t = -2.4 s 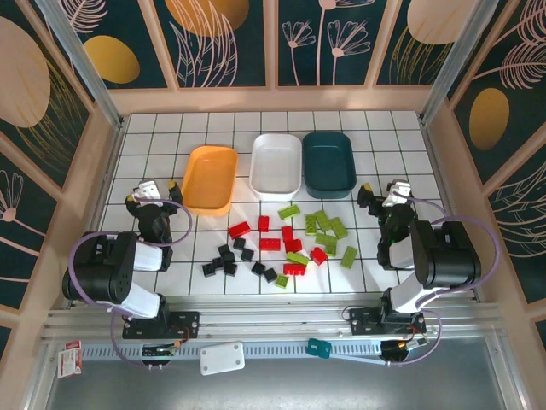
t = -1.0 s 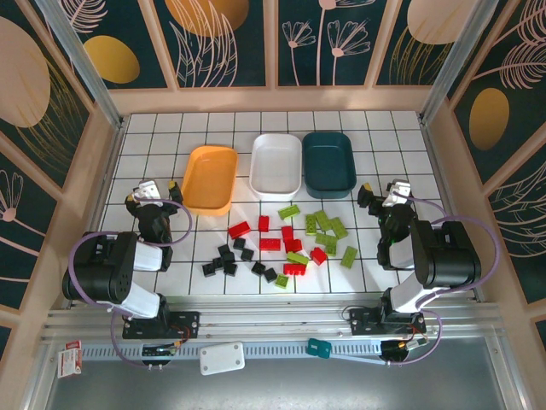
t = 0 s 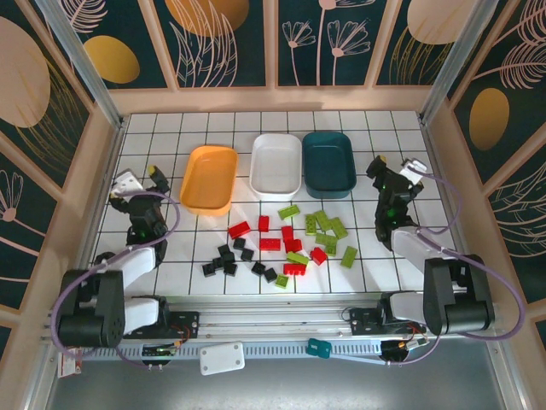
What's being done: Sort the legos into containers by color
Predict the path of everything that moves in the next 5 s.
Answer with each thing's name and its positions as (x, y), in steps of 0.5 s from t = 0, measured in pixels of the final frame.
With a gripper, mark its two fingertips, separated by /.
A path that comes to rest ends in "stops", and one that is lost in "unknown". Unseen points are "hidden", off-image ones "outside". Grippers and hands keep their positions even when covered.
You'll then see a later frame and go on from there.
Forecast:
orange container: (209, 179) (209, 179) (209, 179) (212, 179) (229, 170) stops
robot's left gripper: (119, 186)/(148, 169) (138, 176)/(157, 156) (170, 187)/(184, 176) (185, 195)/(196, 189) (202, 184)/(213, 178) (172, 154)/(194, 140) (163, 179)/(178, 163) (173, 188)/(189, 172) (174, 192)/(191, 176) (176, 193)/(193, 177) (176, 198)/(193, 182)
robot's right gripper: (385, 159)/(410, 176) (358, 163)/(381, 176) (349, 174)/(373, 186) (348, 176)/(373, 188) (346, 178)/(370, 189) (328, 199)/(350, 206) (312, 231)/(332, 233) (289, 246)/(309, 242) (280, 234)/(298, 229) (282, 228)/(289, 226) (326, 168)/(334, 170)

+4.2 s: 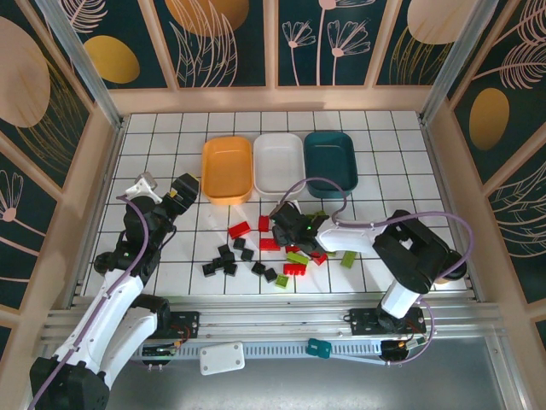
small red lego brick: (264, 223) (264, 223) (264, 223) (264, 223) (264, 223) hidden hidden hidden (342, 184) stops
robot's left gripper: (174, 192)/(191, 176) (176, 193)/(193, 177) (179, 199)/(196, 183) (193, 210)/(210, 197) (232, 214)/(259, 213) (251, 216)/(270, 219) (262, 220)/(270, 222) (319, 163)/(327, 164) (324, 152)/(343, 152) (299, 163)/(326, 163) (265, 195)/(291, 195)
robot's right gripper: (280, 233)/(294, 229) (288, 206)/(297, 205) (327, 163)/(334, 165) (318, 164)/(334, 168) (317, 183)/(334, 186) (324, 187)/(342, 191) (333, 185)/(351, 190) (344, 191)/(361, 198) (341, 201)/(357, 209) (334, 224)/(351, 229) (336, 233)/(354, 237)

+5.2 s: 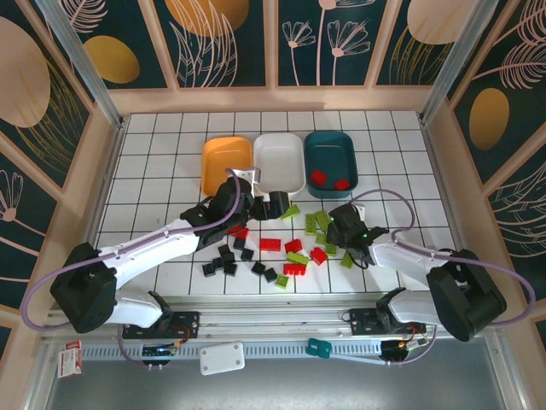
green lego brick: hidden hidden (319, 182) (273, 164) (273, 173) stops
robot's left gripper: (259, 199)/(285, 197) (249, 203)/(275, 201) (221, 208)/(249, 203) (212, 219)/(240, 212) (212, 221)/(240, 214) (215, 223)/(242, 217) (213, 225)/(241, 219) (211, 224)/(238, 218) (209, 225)/(237, 219) (204, 229)/(232, 221) (207, 238)/(234, 231)
robot's right gripper: (334, 232)/(352, 235) (338, 226)/(349, 228) (312, 192)/(320, 192) (269, 168)/(277, 167) (274, 167)/(290, 167) (327, 220)/(343, 224) (344, 242)/(359, 248) (346, 251)/(359, 257) (336, 220)/(344, 223) (273, 172)/(280, 172) (263, 167)/(279, 166)

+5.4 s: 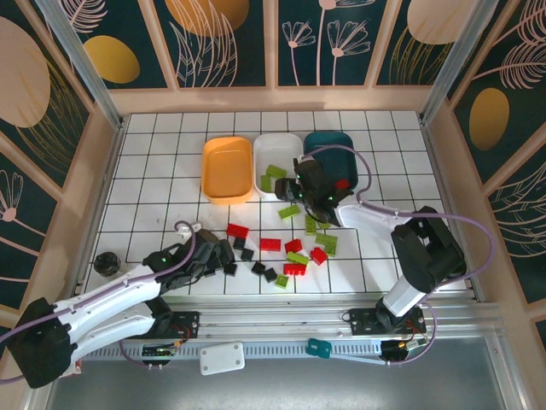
black lego brick: (208, 270) (208, 270) hidden hidden hidden hidden hidden (241, 172) stops
black lego brick: (228, 258) (228, 258) (230, 258) (235, 256) (240, 253) stops
robot's left gripper: (201, 256)/(225, 248) (195, 266)/(210, 258) (203, 269)/(209, 266) (206, 266)/(206, 266) (206, 249)/(206, 249) (221, 177)/(221, 177) (223, 171)/(236, 167) (214, 210)/(238, 204) (209, 243)/(230, 239) (215, 247)/(228, 246) (222, 213)/(230, 212)
robot's right gripper: (280, 185)/(295, 185) (288, 195)/(304, 197) (290, 196)/(306, 197) (291, 197)/(306, 198) (292, 197)/(307, 199) (296, 202)/(311, 204) (299, 200)/(315, 202) (300, 203)/(316, 205) stops

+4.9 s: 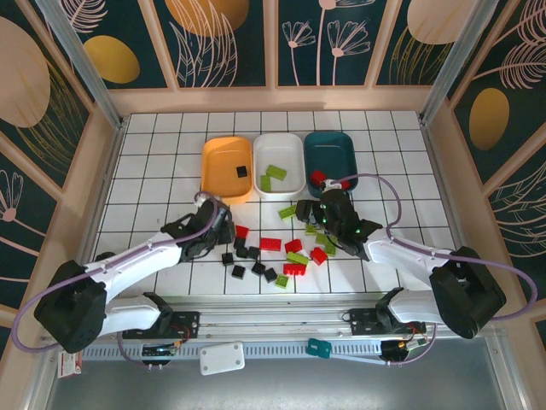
black lego brick: (227, 259) (227, 259) (227, 259) (227, 259) hidden hidden hidden hidden hidden hidden (238, 180)
robot's left gripper: (220, 230)/(228, 229) (225, 167)/(233, 164) (222, 168)/(241, 164) (217, 218)/(238, 215) (213, 248)/(230, 244) (217, 255)/(233, 253) (218, 256)/(233, 254) (217, 260)/(230, 258) (228, 242)/(236, 241) (229, 172)/(236, 171) (226, 164)/(245, 159)
robot's right gripper: (300, 205)/(316, 207) (301, 209)/(317, 211) (297, 211)/(312, 212) (295, 219)/(308, 218) (293, 222)/(307, 221) (293, 221)/(307, 220) (293, 221)/(307, 220) (293, 221)/(307, 220) (293, 221)/(307, 220) (295, 222)/(310, 221) (296, 224)/(310, 223)

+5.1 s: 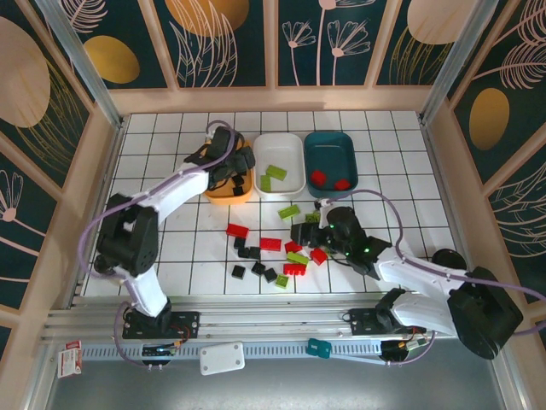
black lego brick: (238, 272) hidden hidden hidden hidden hidden (213, 170) stops
robot's left gripper: (224, 163)/(246, 157) (193, 181)/(220, 171) (177, 190)/(205, 179) (179, 193)/(206, 181) (183, 209)/(209, 197) (193, 226)/(218, 215) (233, 232)/(258, 231) (266, 226)/(291, 232) (270, 208)/(294, 214) (279, 211)/(296, 216) (284, 214)/(293, 217)
robot's right gripper: (292, 228)/(306, 227) (240, 268)/(254, 255) (232, 275)/(244, 260) (237, 274)/(242, 267) (239, 196)/(246, 192) (226, 170)/(241, 167) (264, 186)/(279, 185) (314, 195)/(330, 197) (325, 199)/(341, 202) stops

